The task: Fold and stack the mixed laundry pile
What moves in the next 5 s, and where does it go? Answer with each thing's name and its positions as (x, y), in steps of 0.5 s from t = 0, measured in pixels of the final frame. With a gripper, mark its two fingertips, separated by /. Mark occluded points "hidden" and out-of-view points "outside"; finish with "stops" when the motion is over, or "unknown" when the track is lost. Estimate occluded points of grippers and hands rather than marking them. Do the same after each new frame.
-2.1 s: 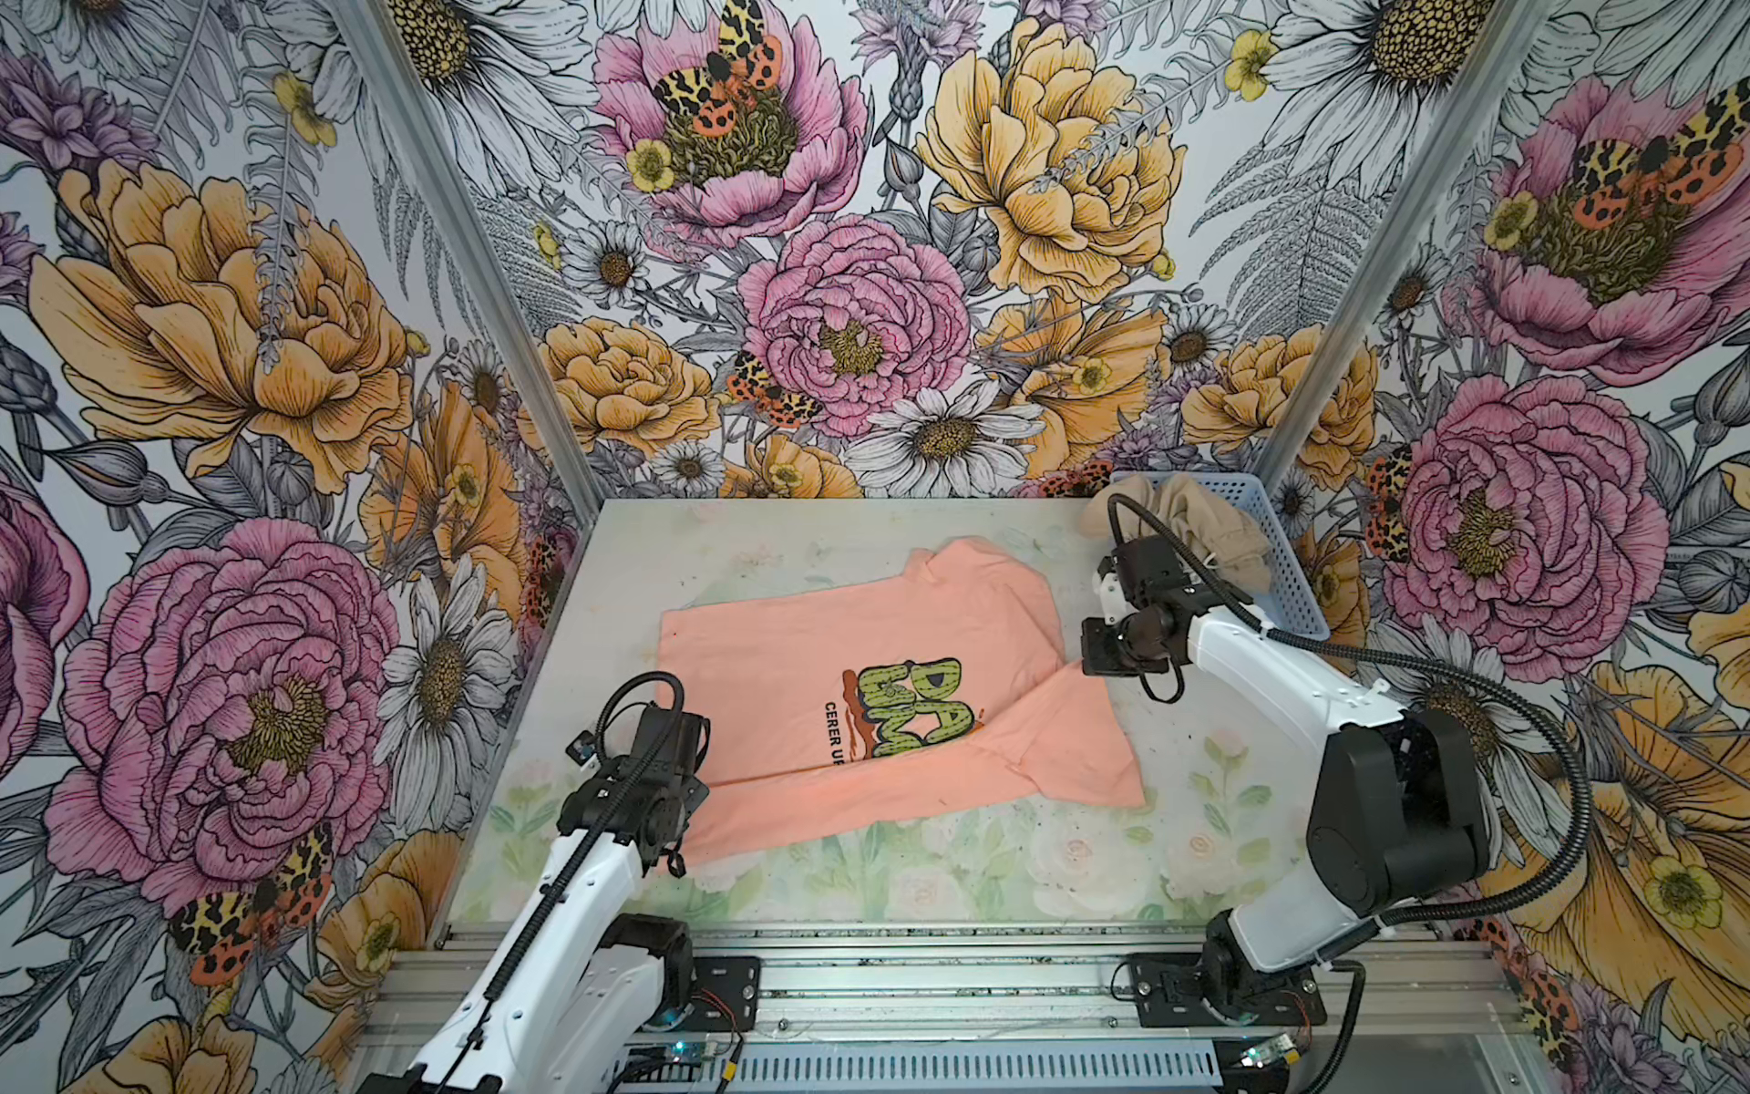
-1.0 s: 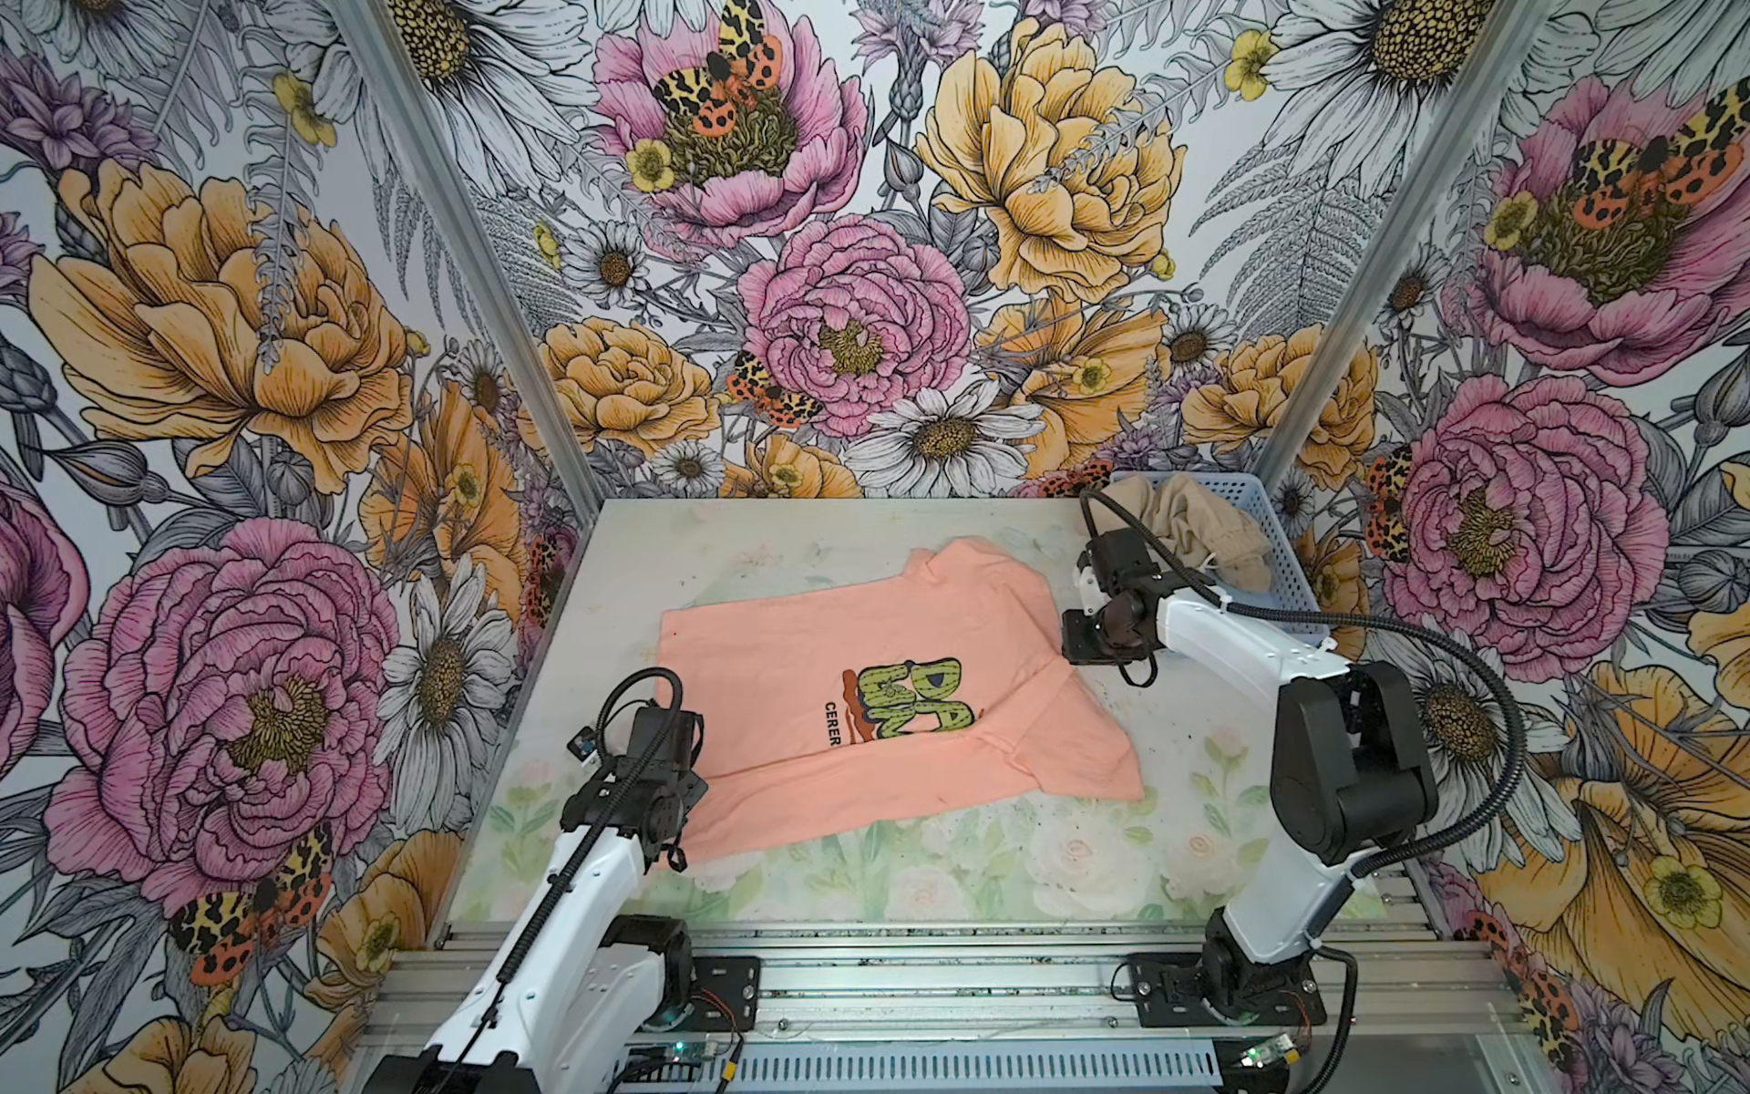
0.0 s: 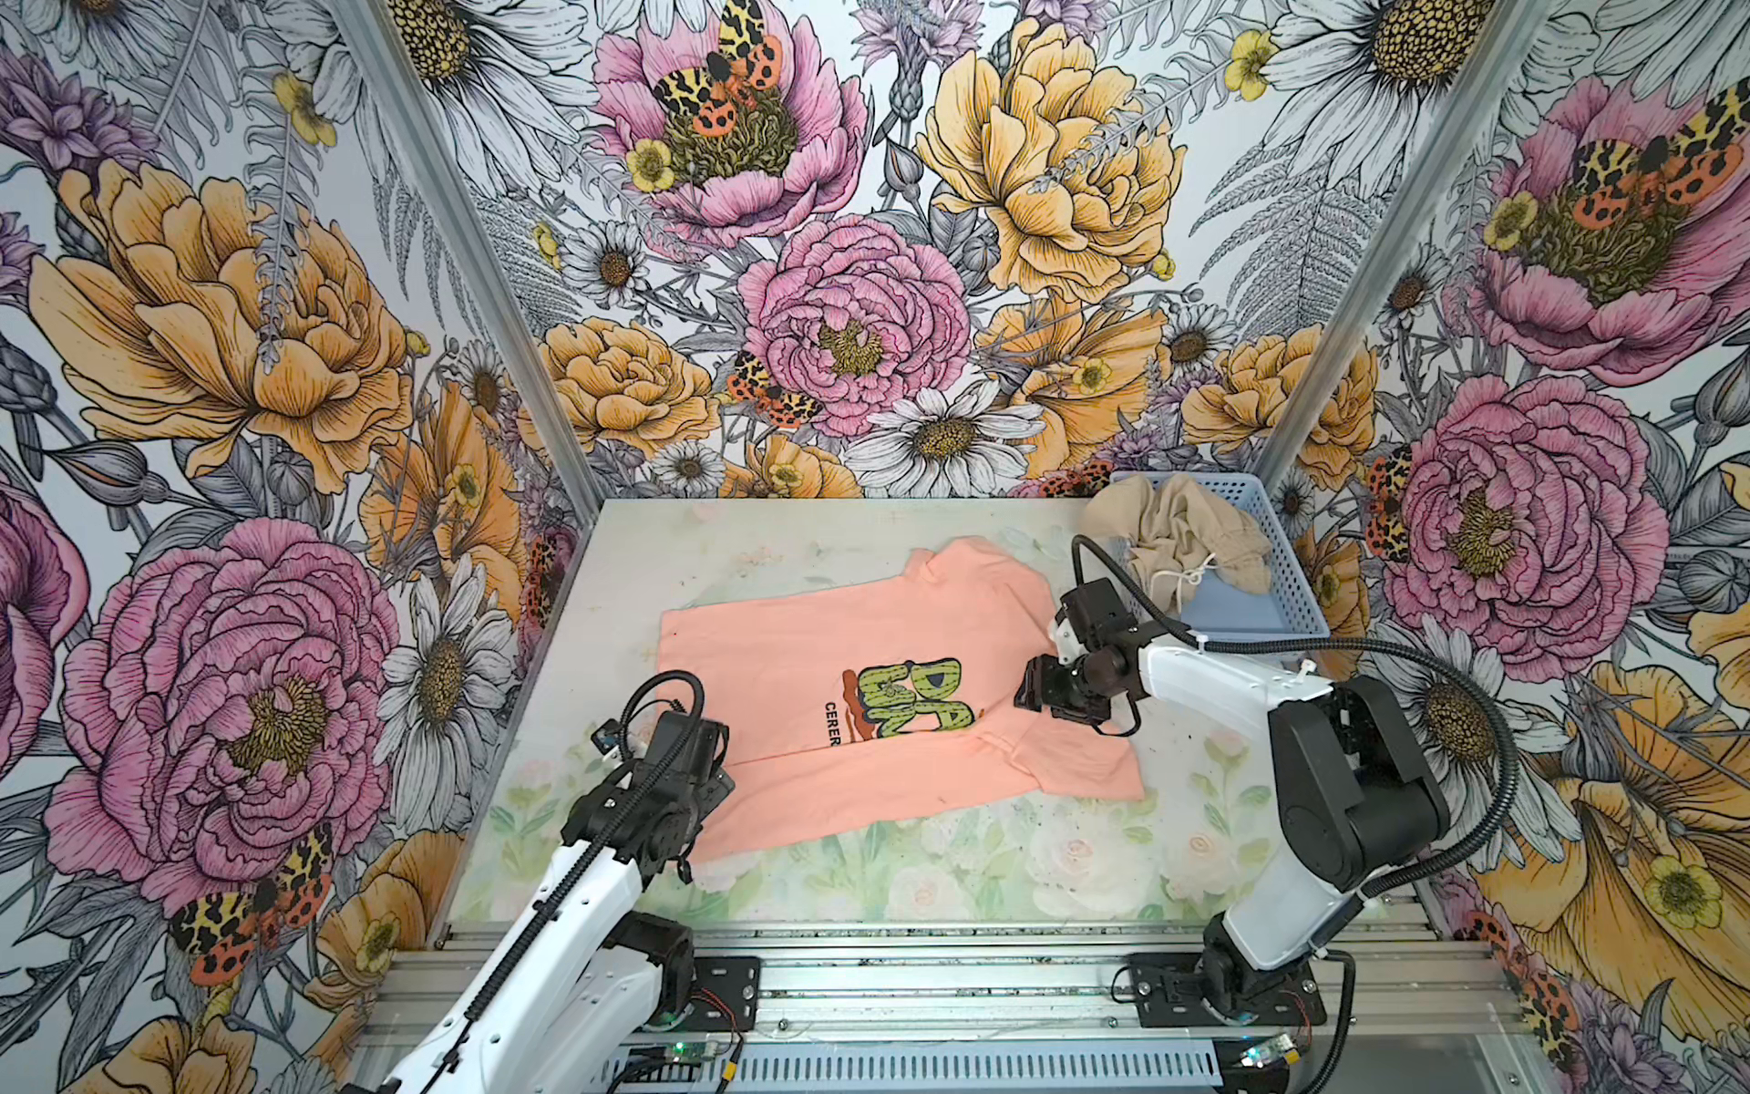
robot's left gripper: (659, 817)/(705, 774) (658, 816)/(704, 772) (657, 818)/(704, 773) (658, 818)/(707, 773) (658, 819)/(706, 774) (659, 820)/(708, 775) (687, 834)/(730, 798) (693, 842)/(713, 825) (692, 839)/(705, 830) (687, 839)/(710, 823) (730, 807)/(763, 792)
robot's right gripper: (1016, 702)/(1052, 712) (999, 693)/(1033, 706) (970, 639)/(1002, 651) (996, 707)/(1032, 719) (980, 688)/(1015, 701) (960, 650)/(994, 662) (1072, 713)/(1103, 723) (1105, 776)/(1128, 784) (1127, 767)/(1148, 772) (1137, 747)/(1165, 752) (1097, 733)/(1127, 740)

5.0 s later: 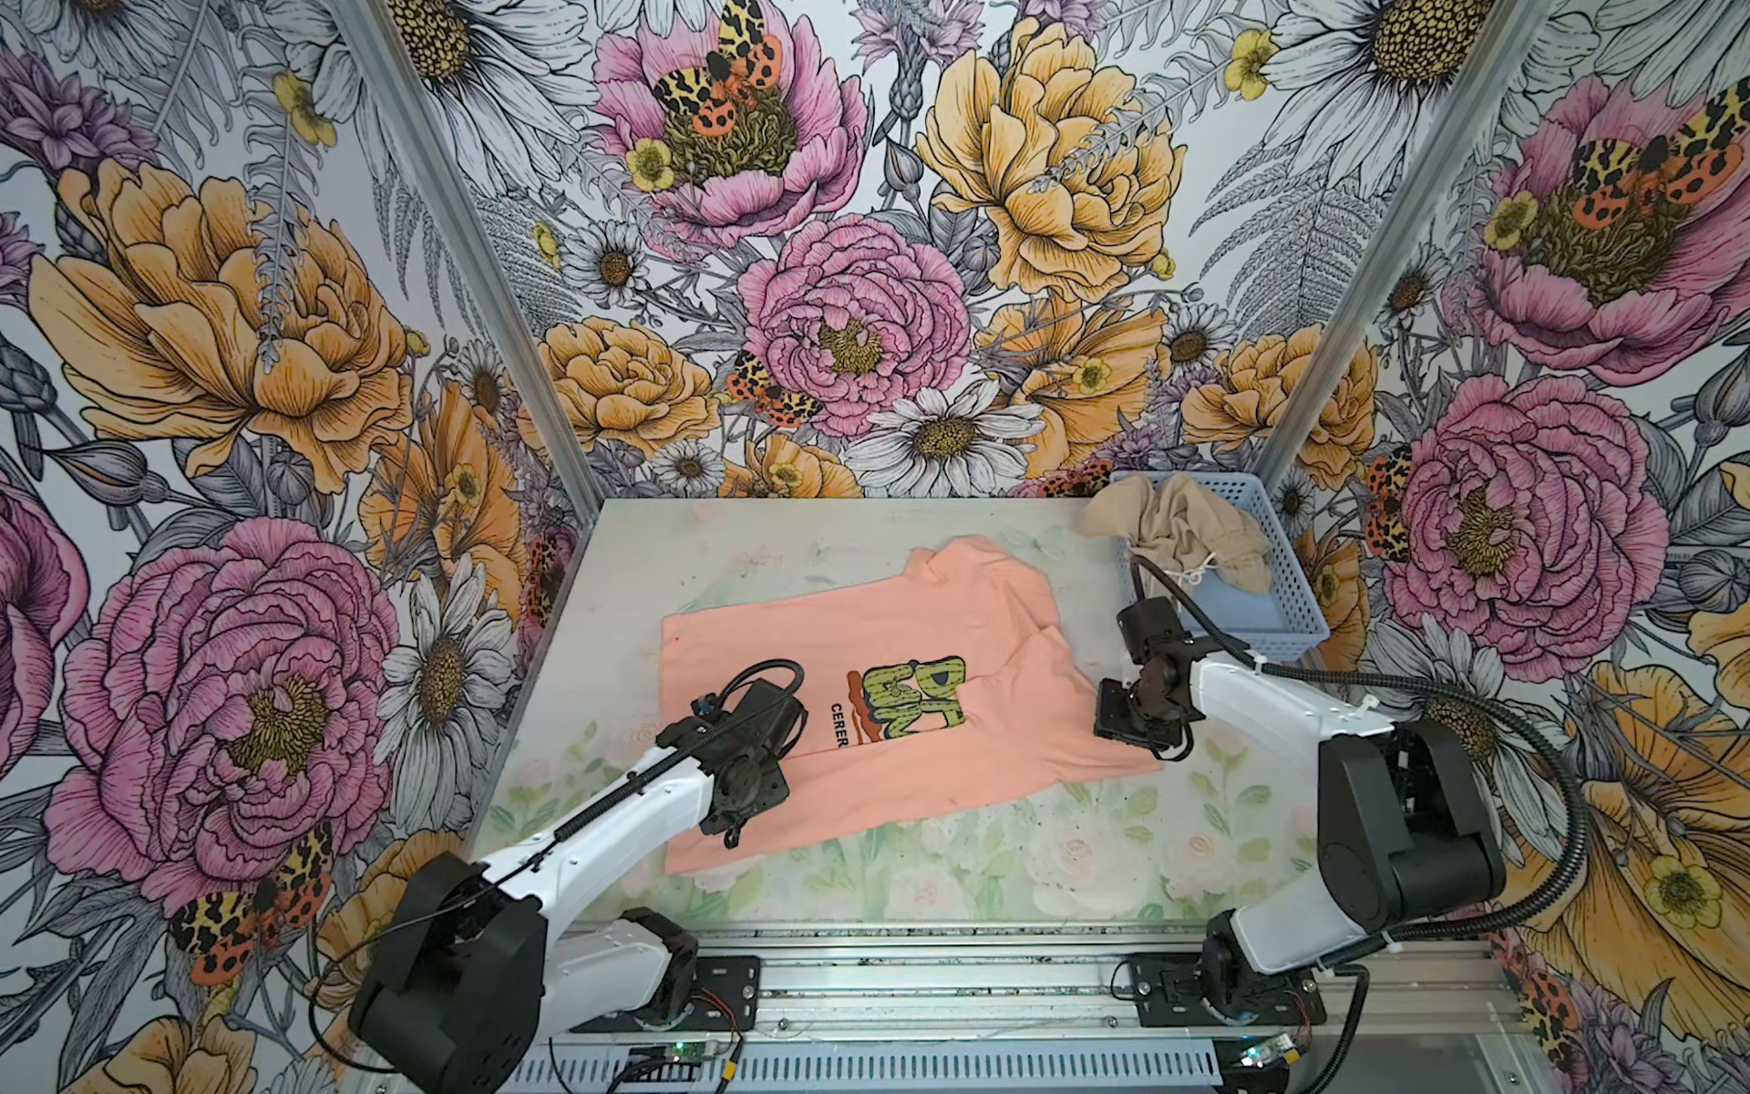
peach graphic T-shirt: (897, 700) (898, 700) (900, 700) (898, 700) (892, 700) (874, 700) stops
robot's left gripper: (730, 807)/(763, 792) (746, 828)/(773, 818) (745, 824)/(773, 817) (778, 761)/(815, 753) (794, 768)/(826, 764) (735, 760)/(766, 755) (732, 760)/(764, 755) (723, 761)/(764, 756) (719, 767)/(756, 763) stops
robot's right gripper: (1097, 733)/(1127, 740) (1121, 759)/(1150, 766) (1142, 751)/(1172, 758) (1109, 689)/(1141, 694) (1082, 717)/(1118, 720) (1073, 671)/(1110, 678) (1043, 690)/(1073, 694) (1083, 698)/(1097, 698) (1054, 672)/(1065, 675) (1063, 675)/(1063, 675) (1072, 680)/(1074, 680)

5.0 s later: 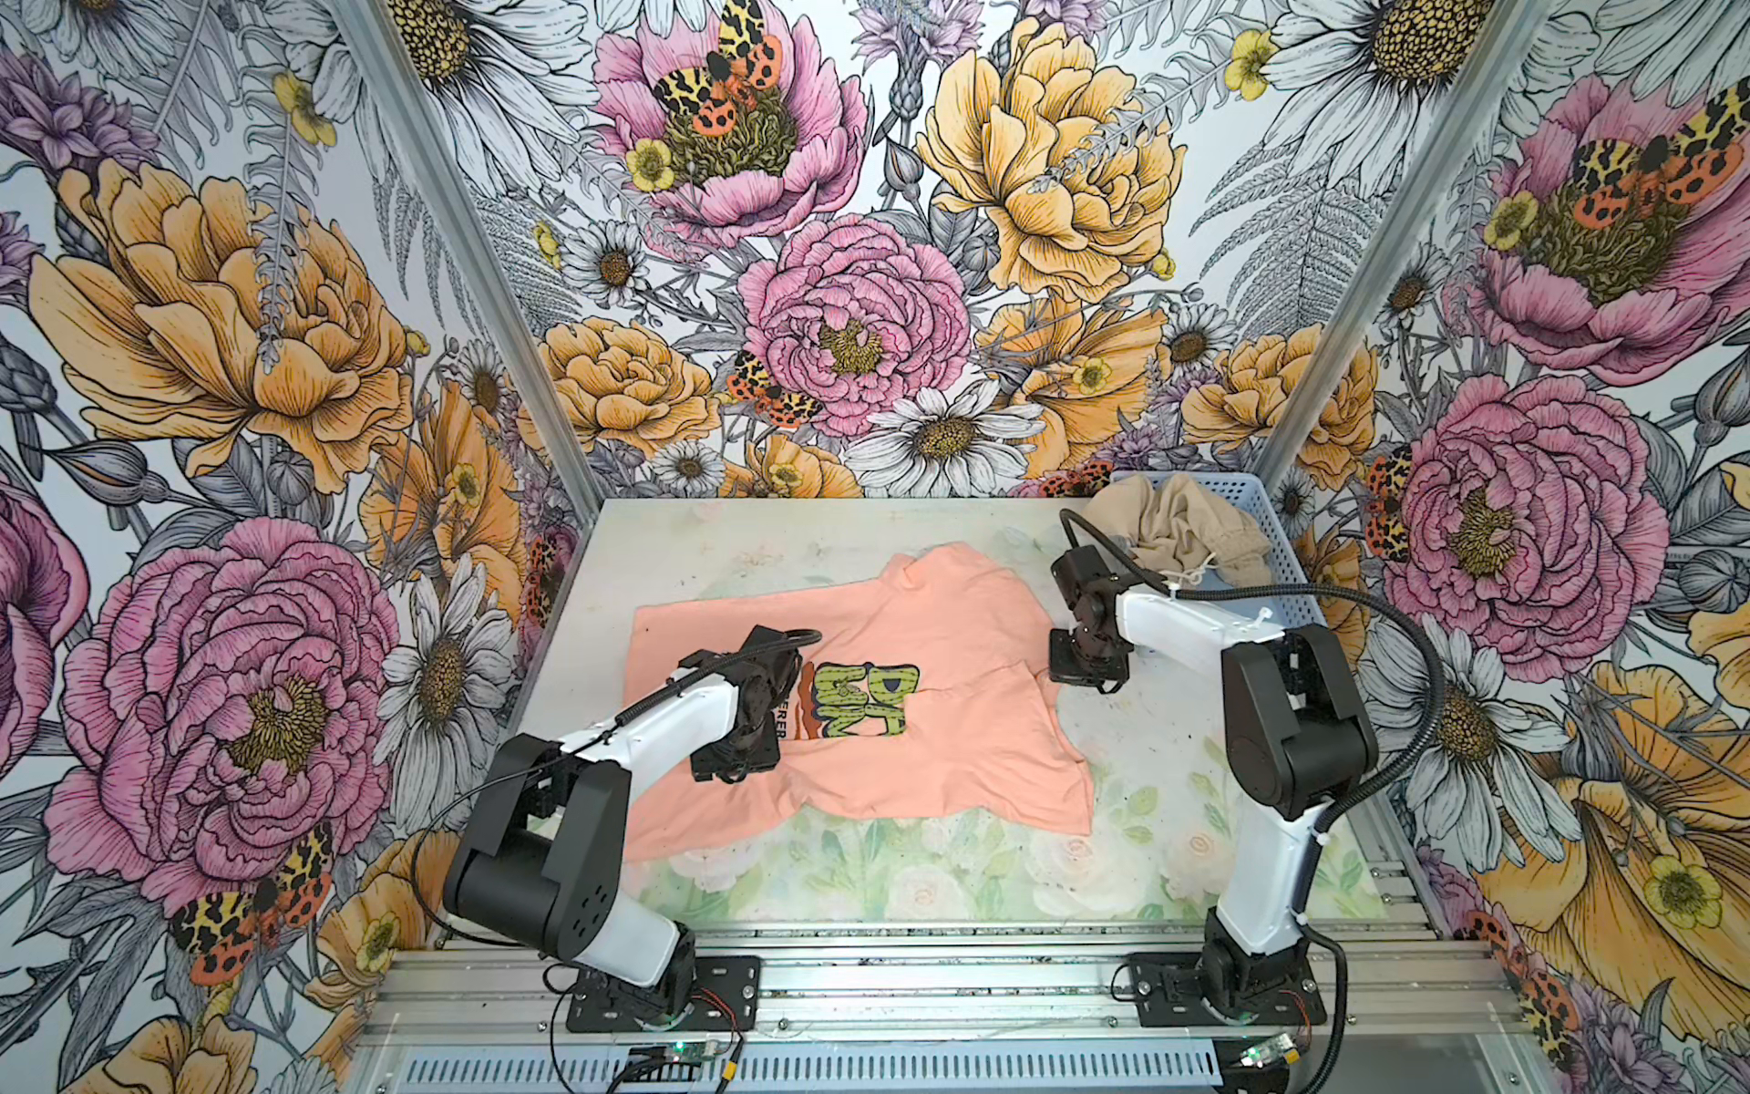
peach graphic T-shirt: (861, 700) (861, 700) (882, 704) (930, 714) (935, 717) (935, 721) (934, 738) (932, 755) stops
robot's left gripper: (711, 769)/(749, 764) (709, 774)/(746, 768) (705, 777)/(744, 770) (722, 773)/(769, 766) (726, 644)/(770, 634) (751, 652)/(778, 646) (740, 717)/(764, 710) (714, 679)/(755, 663) (680, 660)/(702, 649) (686, 679)/(704, 669) (697, 673)/(697, 673)
robot's right gripper: (1072, 680)/(1074, 680) (1039, 690)/(1042, 691) (1073, 696)/(1075, 696) (1134, 708)/(1138, 708) (1082, 628)/(1104, 629) (1026, 620)/(1045, 621) (1025, 680)/(1044, 678) (1025, 678)/(1048, 676) (1020, 653)/(1043, 651) (1020, 653)/(1043, 651) (1025, 624)/(1052, 623)

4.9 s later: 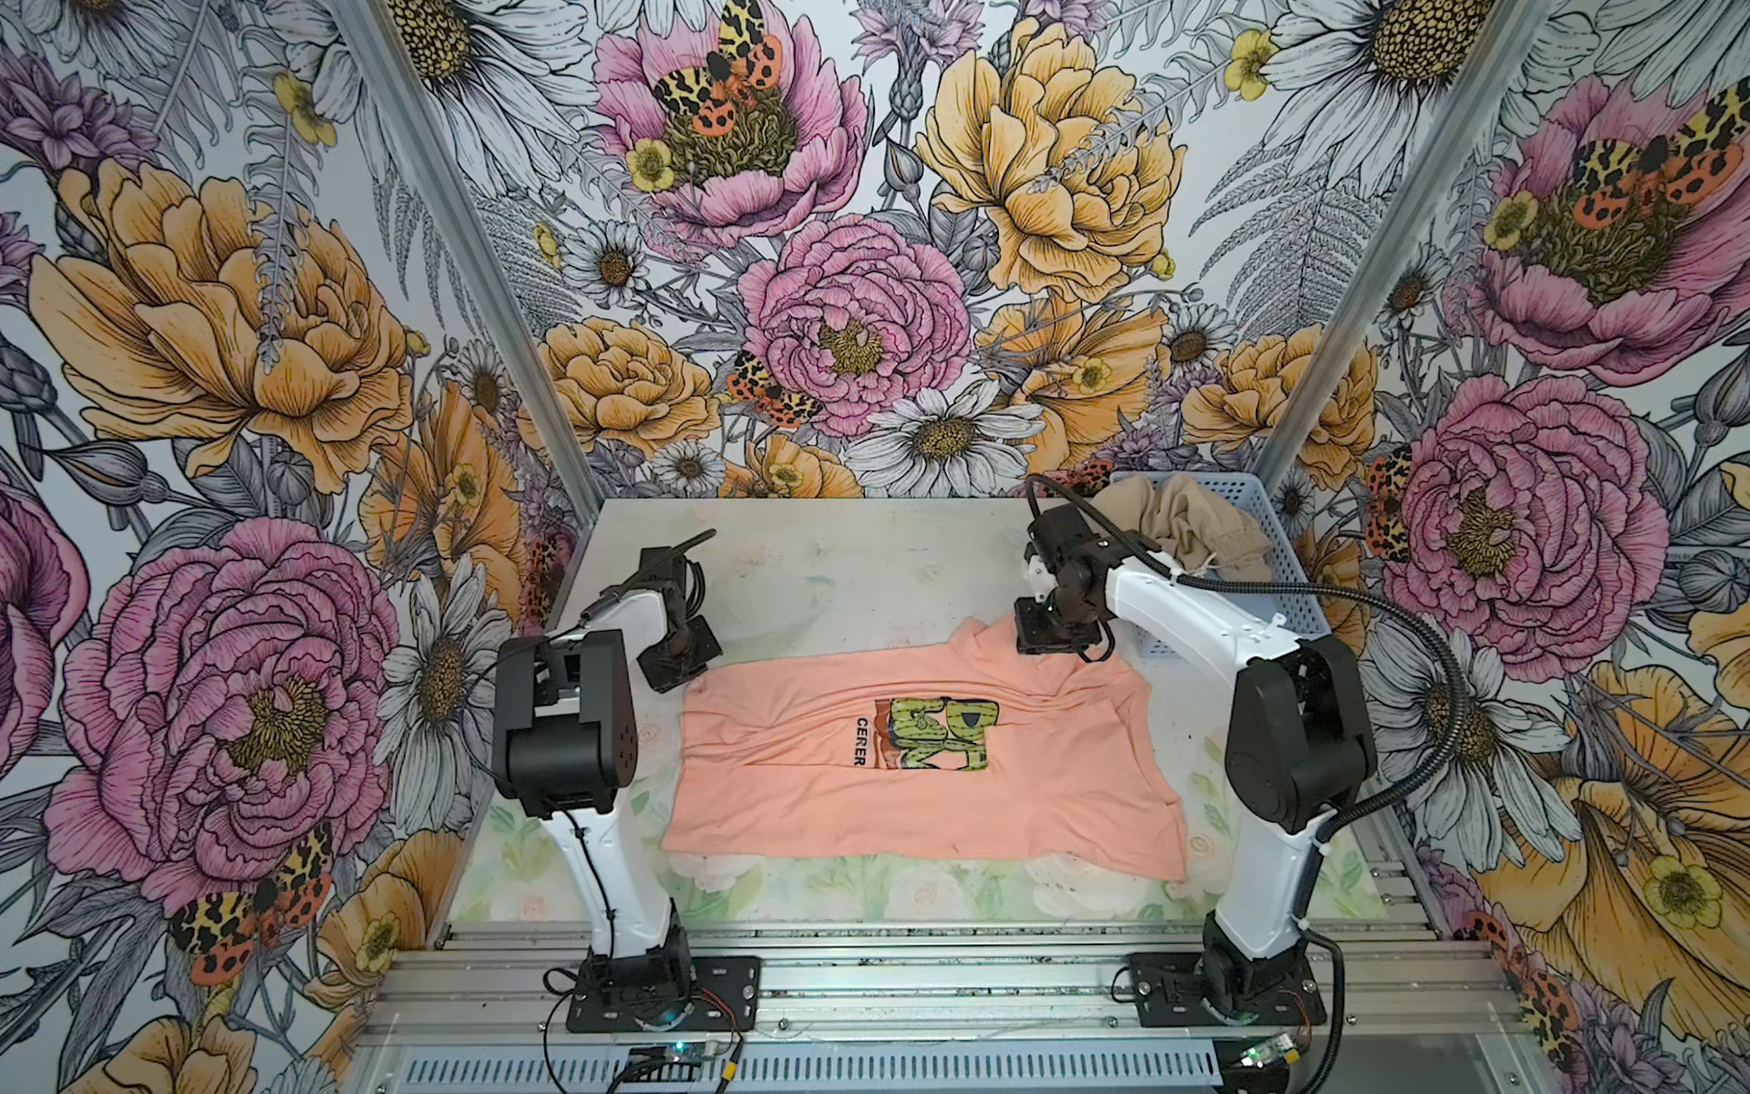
robot's left gripper: (695, 673)/(696, 672) (695, 650)/(695, 649) (705, 659)/(706, 659) (699, 693)/(700, 693) (707, 727)/(708, 726) (712, 728)/(713, 727) (713, 728)/(714, 728) (712, 728)/(713, 728) (712, 728)/(713, 727) (721, 636)/(721, 636) (708, 612)/(709, 611)
robot's right gripper: (1023, 647)/(1047, 645) (1011, 610)/(1043, 611) (1012, 623)/(1013, 623) (1019, 676)/(1020, 676) (1028, 687)/(1057, 686) (1020, 733)/(1048, 734) (1024, 745)/(1045, 749) (1027, 737)/(1037, 740) (1037, 735)/(1038, 735) (1040, 573)/(1041, 573) (1044, 547)/(1045, 547)

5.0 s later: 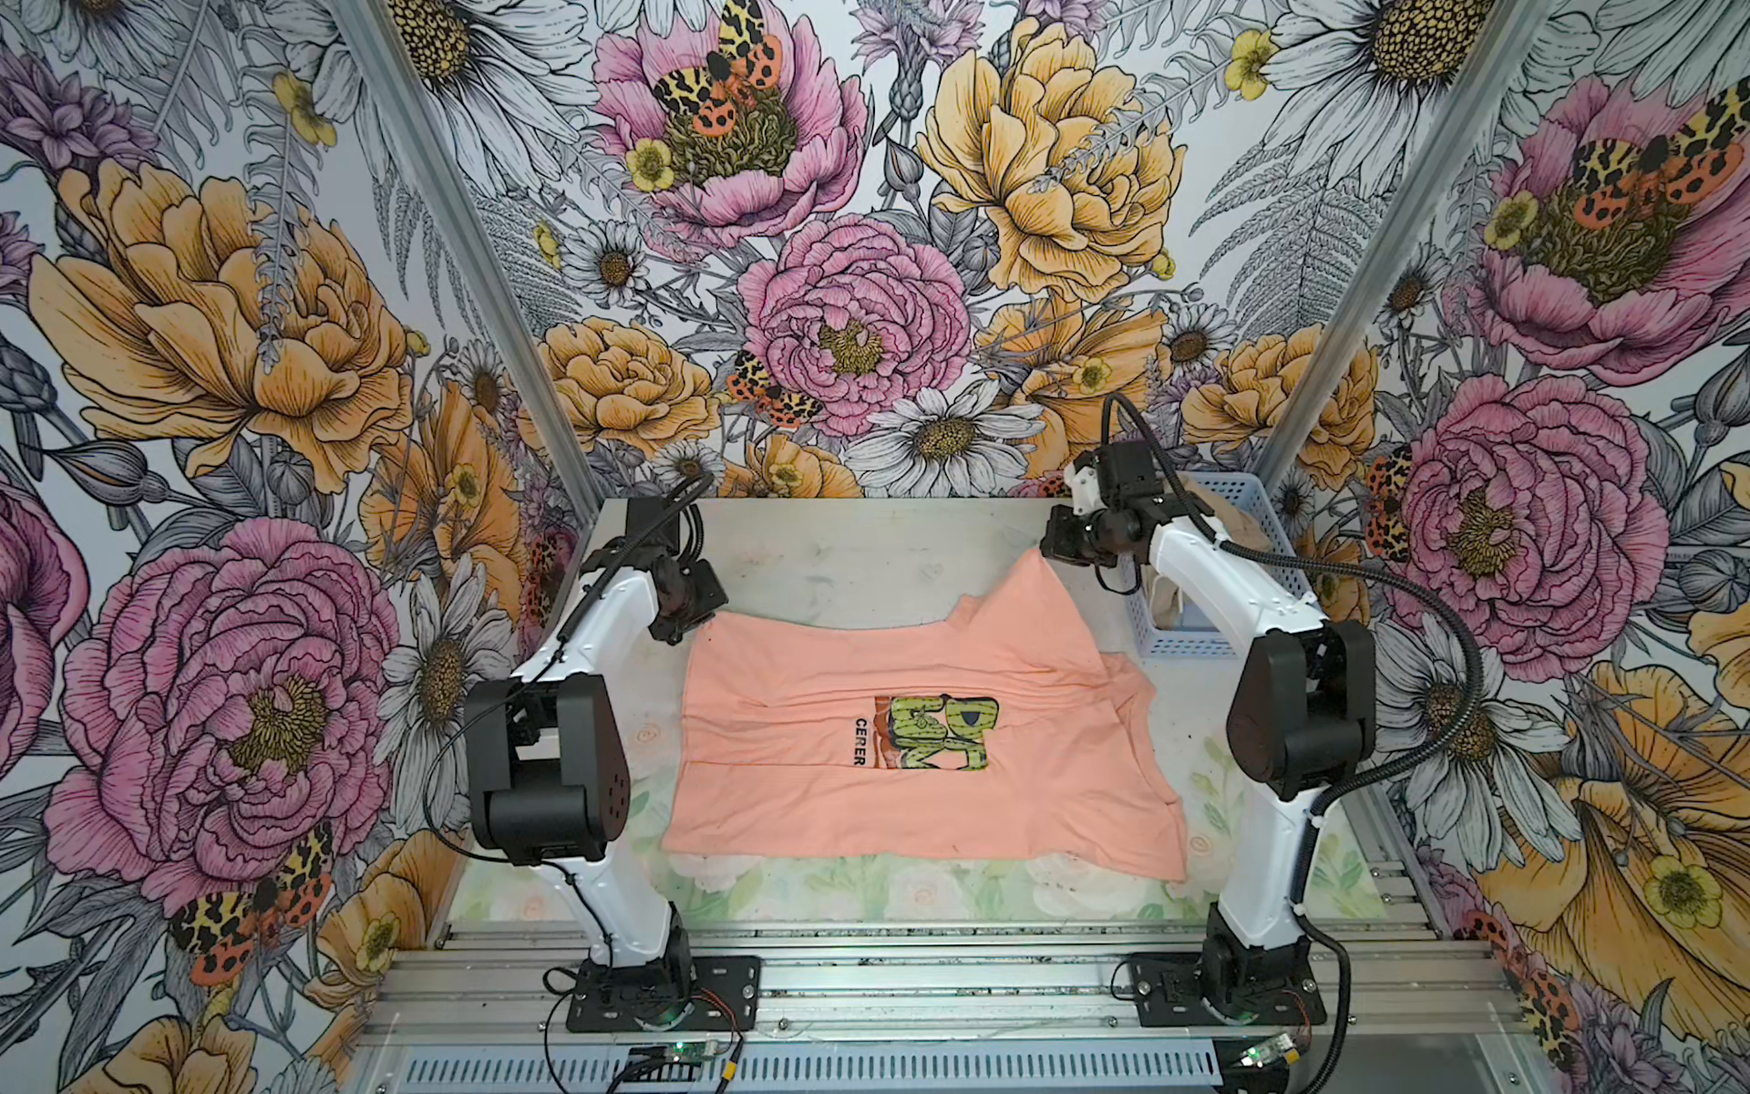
peach graphic T-shirt: (932, 730) (932, 720) (932, 733) (932, 747) (932, 756) (932, 762) stops
robot's left gripper: (708, 610)/(709, 609) (714, 586)/(714, 586) (720, 636)/(721, 635) (706, 669)/(707, 669) (690, 692)/(691, 691) (686, 694)/(686, 694) (688, 732)/(689, 731) (687, 751)/(688, 750) stops
robot's right gripper: (1045, 544)/(1046, 544) (1061, 510)/(1061, 510) (1054, 578)/(1055, 578) (1076, 630)/(1076, 630) (1087, 643)/(1088, 643) (1099, 669)/(1100, 669) (1106, 708)/(1106, 708) (1115, 727)/(1116, 727) (1121, 744)/(1122, 744) (1129, 774)/(1130, 774) (1122, 795)/(1122, 796)

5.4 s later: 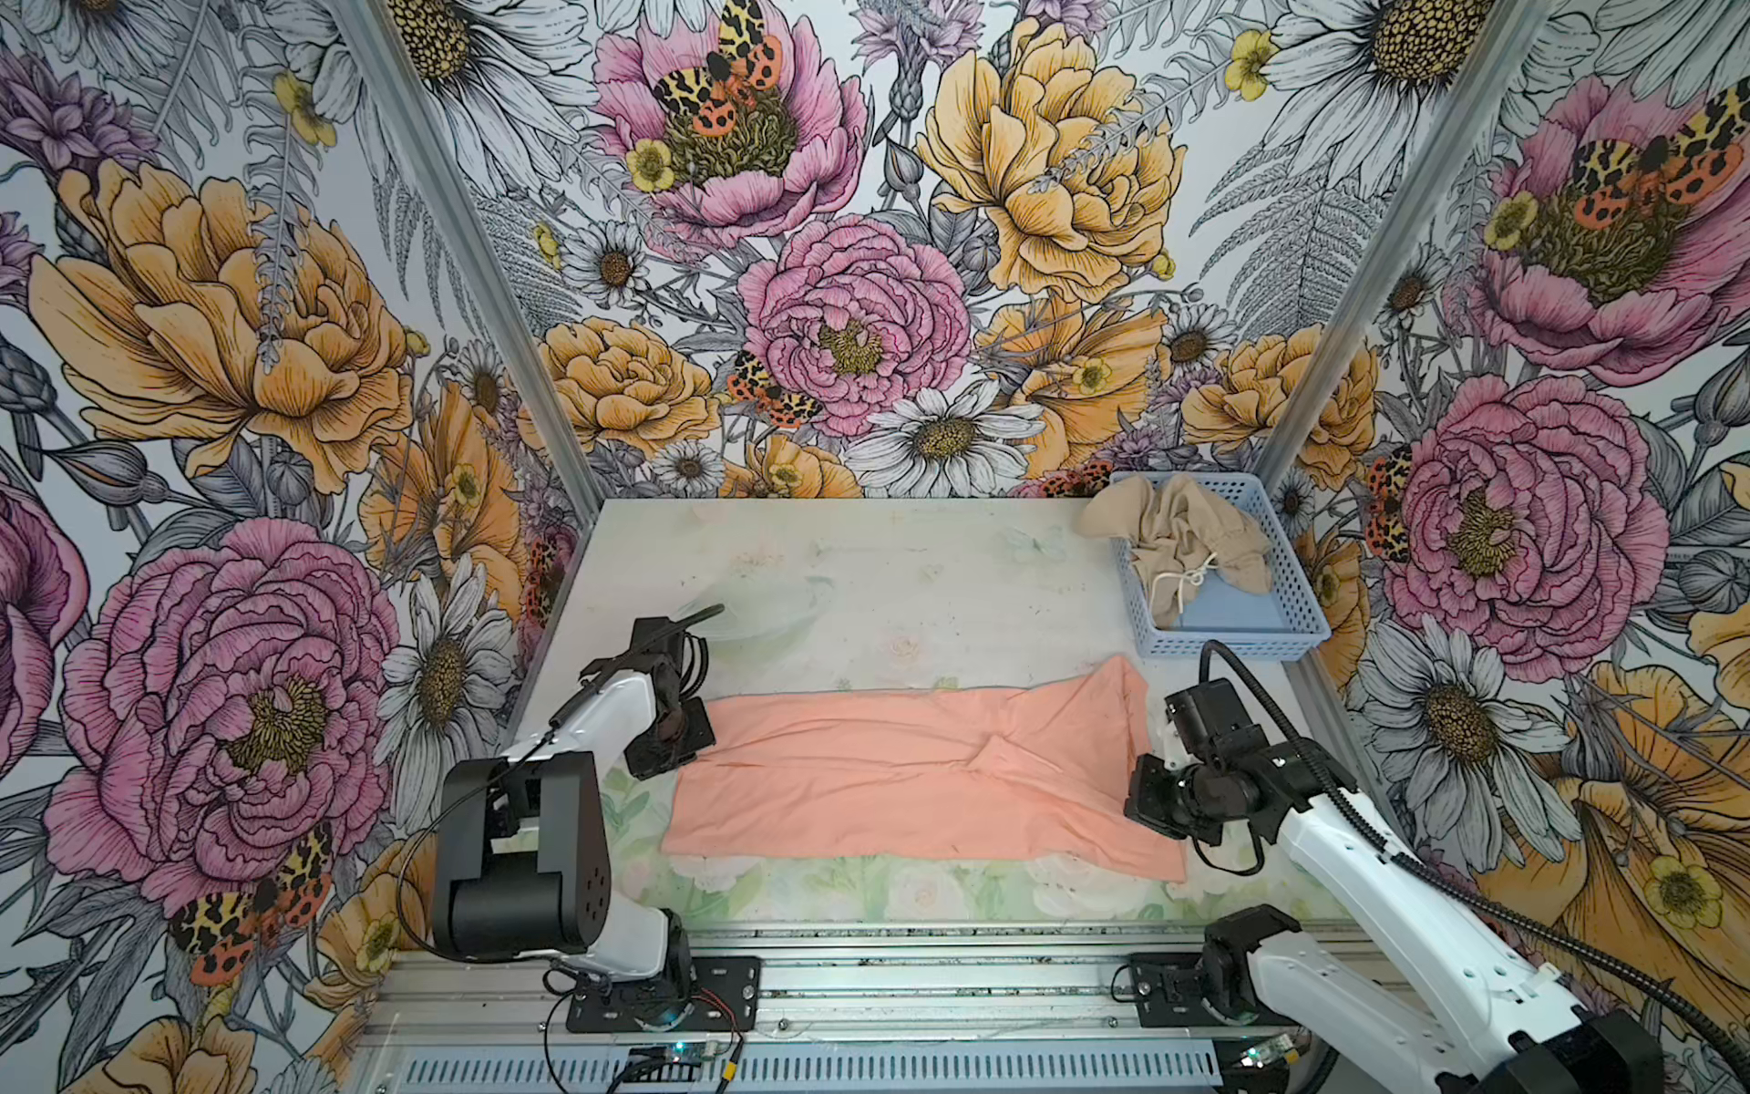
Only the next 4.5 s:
robot's left gripper: (683, 760)/(683, 760) (663, 767)/(691, 755) (647, 745)/(682, 728) (665, 723)/(689, 711) (679, 718)/(684, 716) (681, 706)/(682, 706) (681, 691)/(682, 691) (644, 684)/(676, 670) (701, 710)/(734, 698) (708, 724)/(740, 711)
robot's right gripper: (1130, 810)/(1130, 810) (1126, 817)/(1137, 822) (1112, 788)/(1128, 793) (1105, 776)/(1121, 782) (1103, 771)/(1120, 776) (1103, 770)/(1120, 775) (1104, 769)/(1120, 774) (1095, 763)/(1112, 769) (1026, 732)/(1046, 737) (978, 731)/(997, 734)

